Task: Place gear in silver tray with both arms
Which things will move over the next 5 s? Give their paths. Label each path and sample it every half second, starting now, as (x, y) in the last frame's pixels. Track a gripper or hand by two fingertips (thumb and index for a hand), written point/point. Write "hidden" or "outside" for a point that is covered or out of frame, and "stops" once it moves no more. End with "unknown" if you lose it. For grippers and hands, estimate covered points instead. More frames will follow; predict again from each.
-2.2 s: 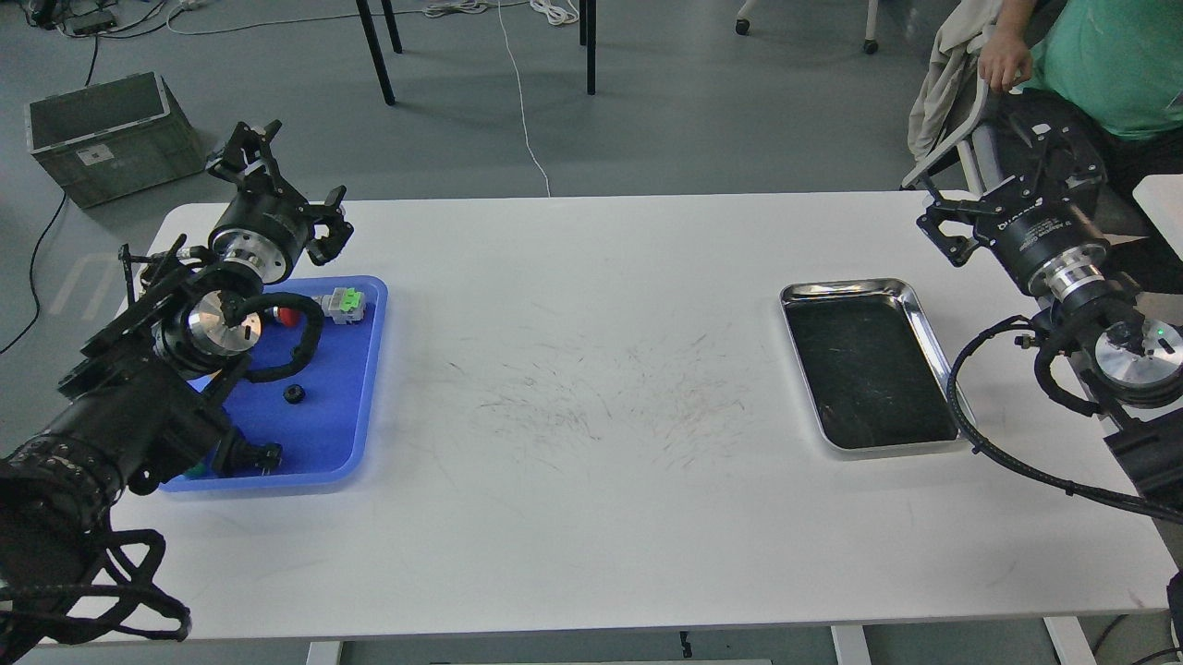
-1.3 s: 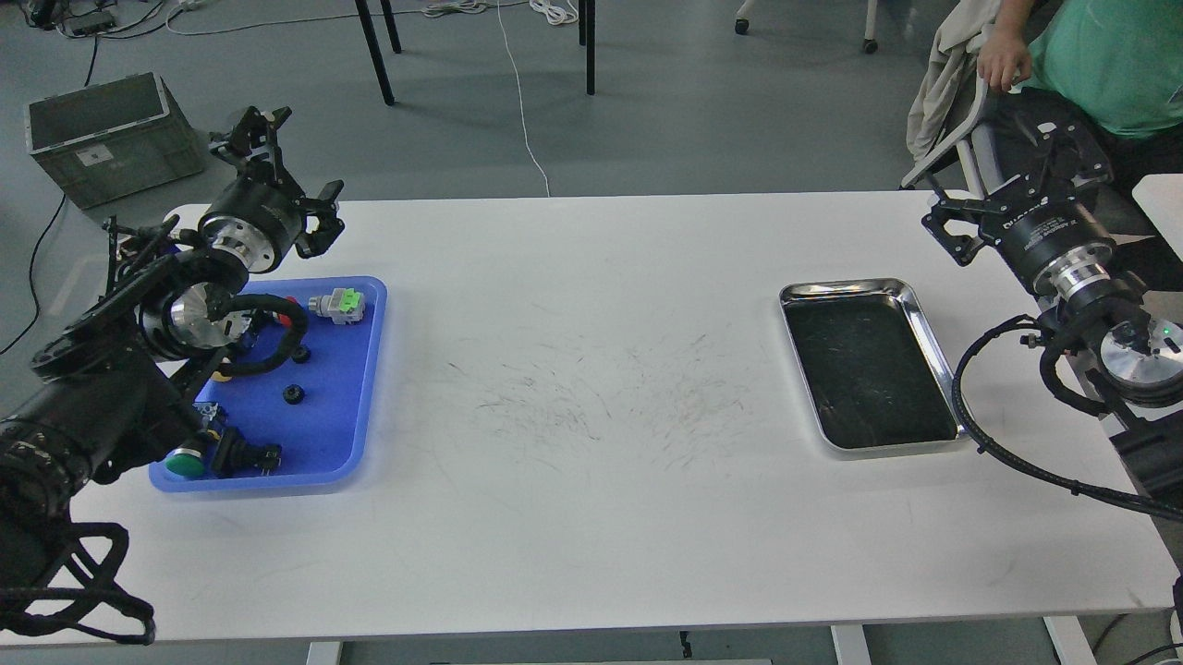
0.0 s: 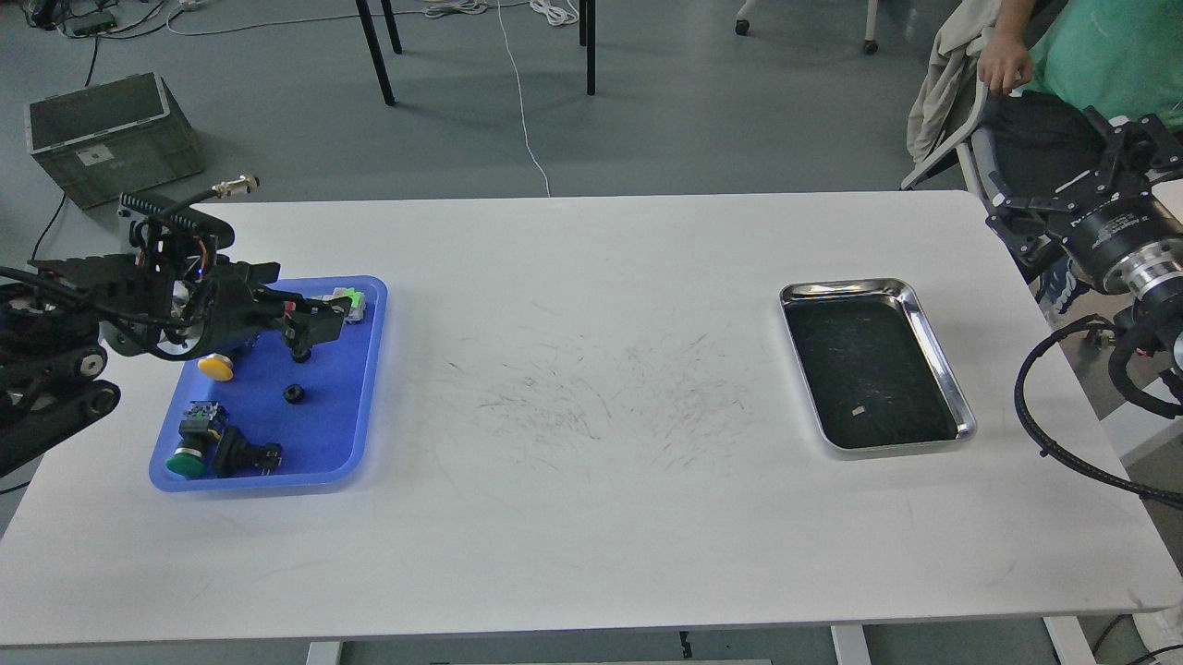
small black gear: (301, 353) hidden (301, 353) (301, 353) (303, 345) (313, 281) (323, 217) (588, 291) (649, 361) (647, 393) (653, 414)
robot's left gripper: (350, 300)/(284, 270) (352, 340)/(290, 314) (341, 357)/(285, 336) (328, 353)/(297, 342) (314, 356)/(297, 350) (308, 353)/(303, 351) (327, 211)/(321, 208) (617, 272)/(612, 268) (645, 349)/(639, 345) (665, 399)/(658, 395) (680, 412)/(649, 392)
robot's right gripper: (1093, 114)/(1003, 173) (1097, 119)/(1008, 177) (1095, 122)/(1006, 180) (1093, 125)/(1005, 183) (1092, 125)/(1004, 183) (1085, 131)/(999, 189) (1087, 126)/(1001, 184) (1132, 135)/(1043, 193) (1146, 138)/(1055, 197) (1149, 143)/(1059, 201) (1141, 150)/(1052, 208)

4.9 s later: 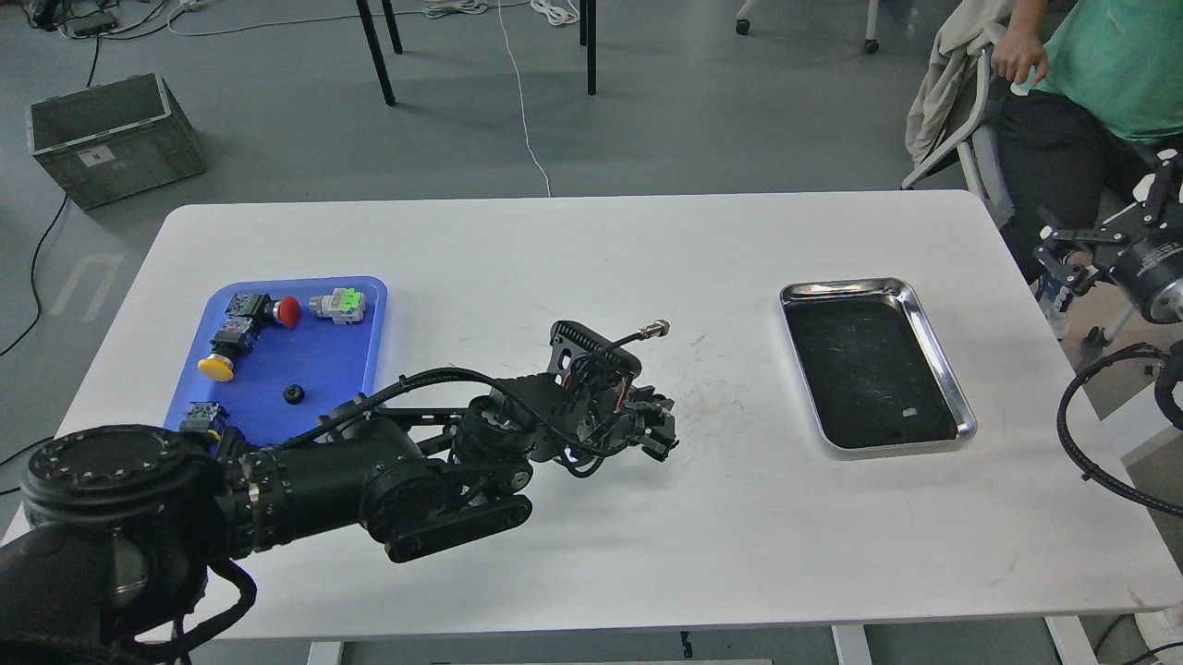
person's hand: (1044, 72)/(1024, 83) (1037, 92)/(1020, 107) (1037, 92)/(1020, 107) (1037, 92)/(1020, 107) outside (1035, 94)/(1018, 109) stops
robot's left gripper: (676, 410)/(651, 394) (709, 378)/(646, 344) (561, 47)/(509, 97) (256, 83)/(286, 160) (223, 154)/(279, 219) (213, 156)/(269, 220) stops
robot's right gripper: (1142, 150)/(1053, 208) (1142, 147)/(1052, 204) (1148, 128)/(1055, 185) (1148, 86)/(1048, 147) outside/(842, 80) (652, 279)/(712, 281) (633, 385)/(692, 359) (643, 420)/(700, 390) (632, 421)/(686, 393) (640, 422)/(670, 405) (657, 417)/(658, 416)

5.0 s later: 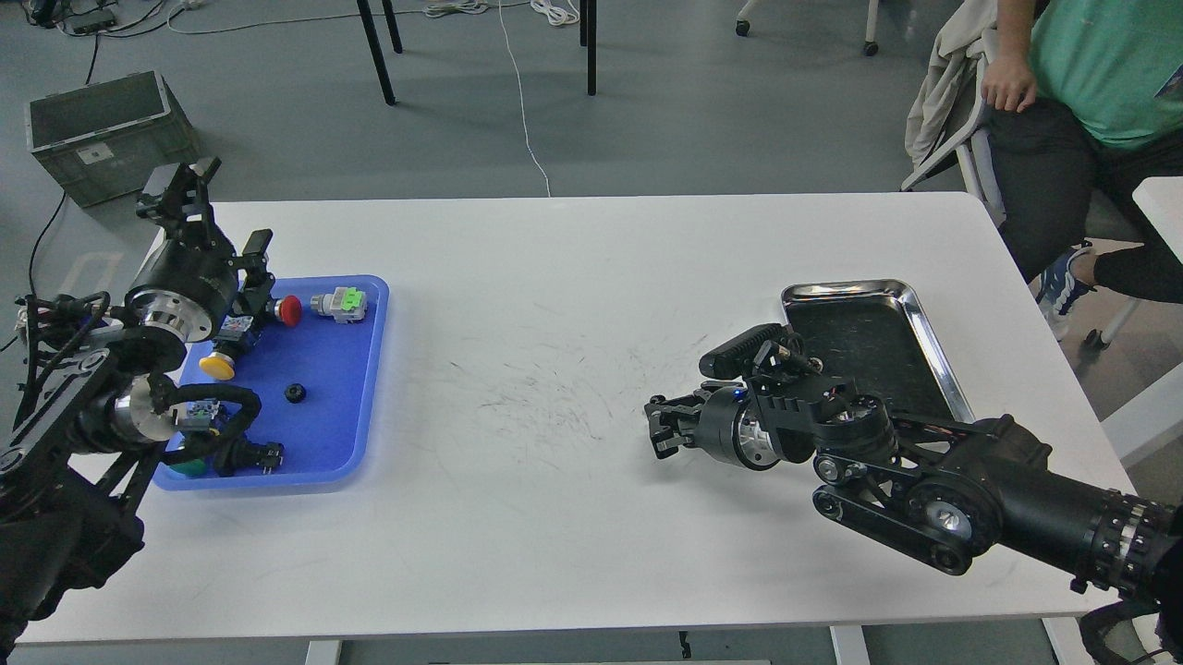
small black gear: (658, 405) (619, 388) hidden (619, 388) (627, 393) (624, 395) (627, 390) (659, 353) (792, 289) (880, 301) (851, 335)
person's hand: (1033, 96)/(1017, 111) (1030, 98)/(1013, 114) (1031, 100)/(1015, 116) outside outside outside outside outside (1013, 88)/(991, 104) stops
robot's right gripper: (657, 417)/(658, 416) (657, 386)/(666, 381) (599, 371)/(657, 349) (591, 388)/(647, 367) (588, 402)/(633, 381) (596, 403)/(626, 387) (616, 390)/(618, 389) (629, 360)/(630, 360) (806, 256)/(807, 256) (883, 318)/(884, 318) (842, 331)/(843, 331)

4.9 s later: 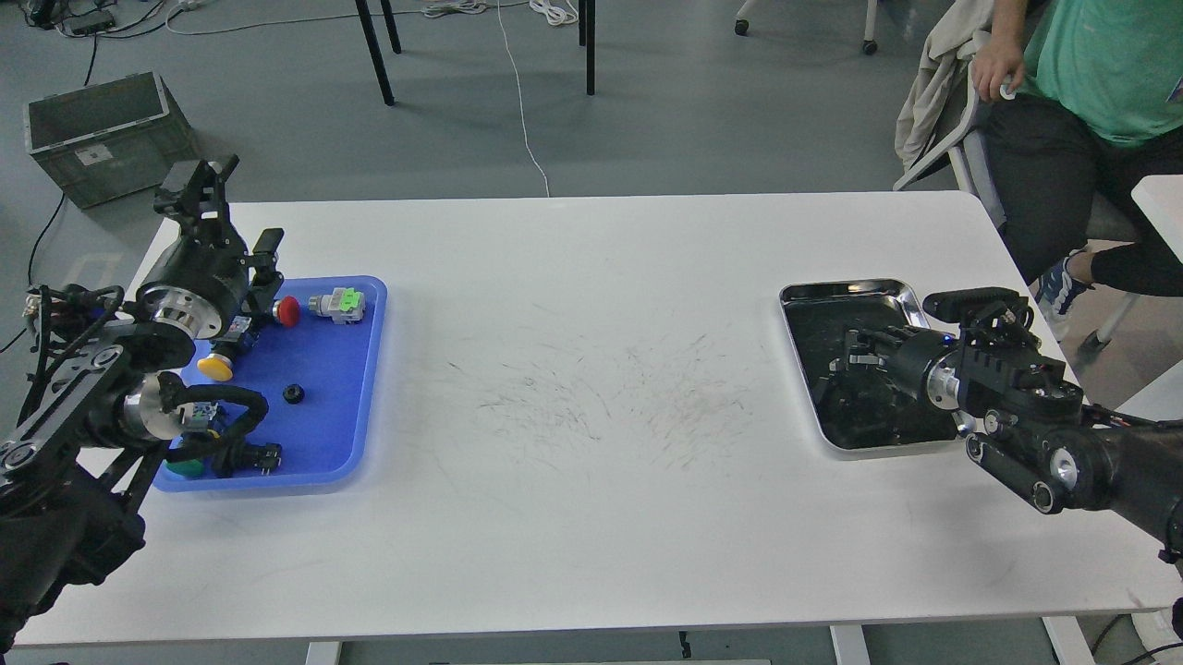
small black gear: (294, 393) (294, 393) (294, 393) (294, 393) (294, 393) hidden hidden (294, 393) (297, 391) (326, 305) (582, 277)
robot's left gripper: (234, 159)/(278, 226) (231, 158)/(275, 225) (226, 133)/(268, 202) (235, 66)/(250, 143) (319, 234)/(257, 244) (363, 361)/(299, 340) (333, 384)/(272, 366) (325, 391)/(280, 380) (317, 396)/(311, 395) (330, 297)/(325, 295) (596, 264)/(591, 262)
robot's right gripper: (853, 333)/(854, 333) (816, 323)/(877, 316) (839, 221)/(894, 240) (970, 20)/(914, 102) (1053, 160)/(968, 212) (1053, 170)/(968, 222) (1058, 169)/(974, 222) (1067, 173)/(983, 225) (1065, 179)/(982, 230) (1066, 174)/(982, 226) (1094, 170)/(1008, 223)

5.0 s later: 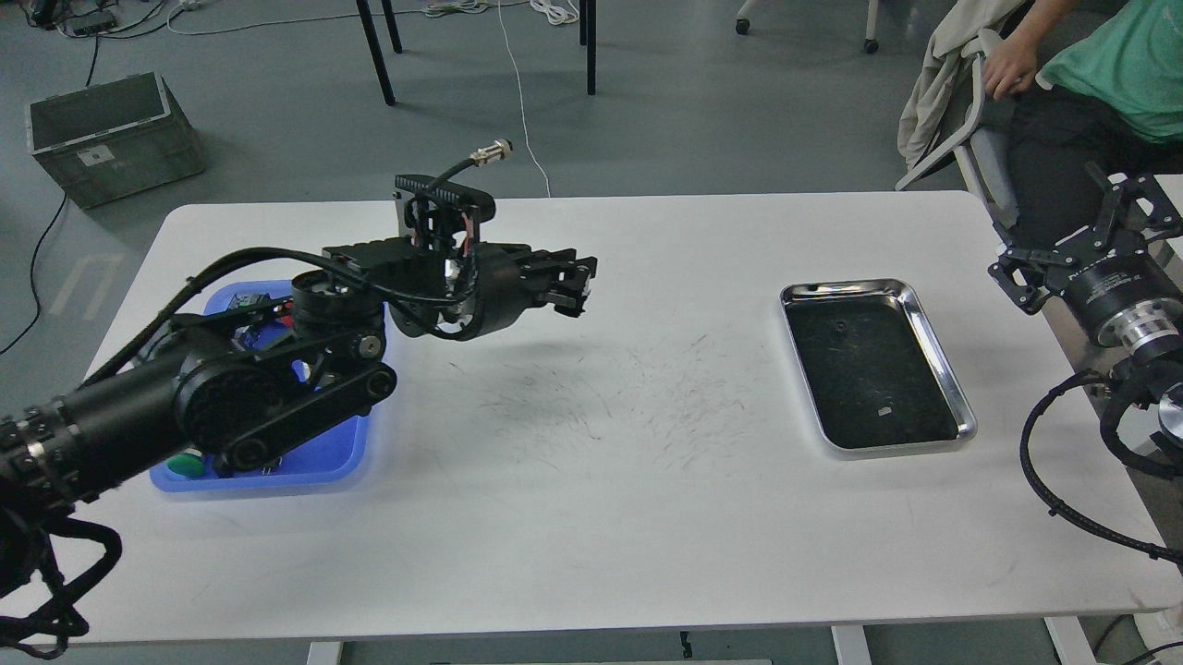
small black gear: (579, 273) (669, 386) (683, 426) (694, 439) stops
person's hand: (1028, 85)/(998, 98) (1031, 92)/(998, 94) (1069, 79)/(1036, 111) outside outside outside outside outside (1135, 163)/(1124, 181) (1128, 167)/(1113, 182) (1124, 170)/(1107, 184)
robot's left gripper: (587, 261)/(582, 259) (679, 371)/(674, 369) (695, 413)/(689, 410) (724, 445)/(665, 418) (737, 362)/(671, 353) (515, 59)/(492, 122) (279, 103)/(335, 172) (222, 126)/(291, 186) (194, 130)/(264, 191) (174, 127)/(246, 188) (160, 127)/(234, 188)
robot's right gripper: (1093, 170)/(1006, 223) (1114, 177)/(1028, 231) (1109, 179)/(1023, 233) (1105, 179)/(1019, 232) (1105, 177)/(1019, 231) (1054, 82)/(972, 153) (890, 78)/(865, 166) (707, 268)/(762, 305) (651, 418)/(720, 396) (652, 449)/(710, 419) (675, 453)/(719, 428)

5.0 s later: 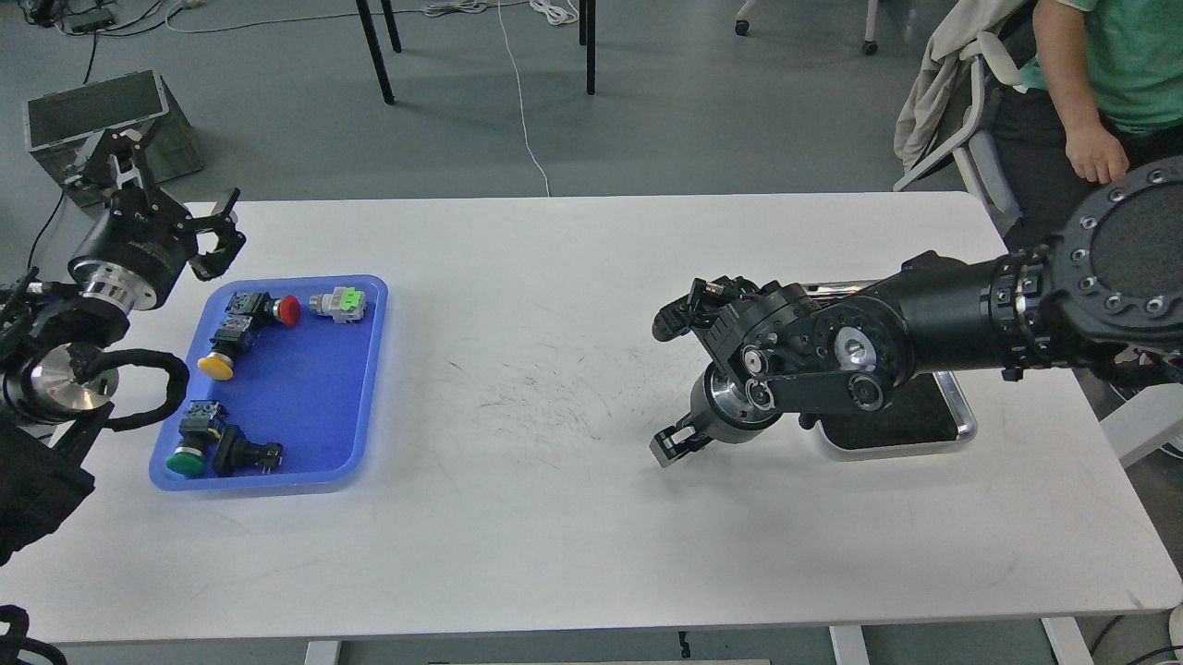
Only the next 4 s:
small black gear: (695, 440) (695, 440) (697, 395) (845, 298) (867, 378) stops
person's hand: (1124, 170)/(1107, 185) (1124, 170)/(1107, 185) (1127, 170)/(1110, 185) outside outside outside (1165, 133)/(1146, 144) outside (1146, 151)/(1131, 166)
robot's left gripper: (160, 128)/(234, 188) (161, 128)/(235, 189) (160, 133)/(233, 193) (165, 135)/(237, 195) (175, 136)/(247, 196) (172, 133)/(244, 193) (173, 134)/(244, 194) (158, 97)/(230, 159) (215, 120)/(283, 178)
robot's right gripper: (676, 452)/(718, 428) (694, 441)/(713, 429) (699, 416)/(700, 416) (896, 286)/(897, 286) (902, 347)/(903, 346) (849, 400)/(910, 363) (813, 255)/(885, 255) (981, 44)/(942, 133) (963, 158)/(890, 217)

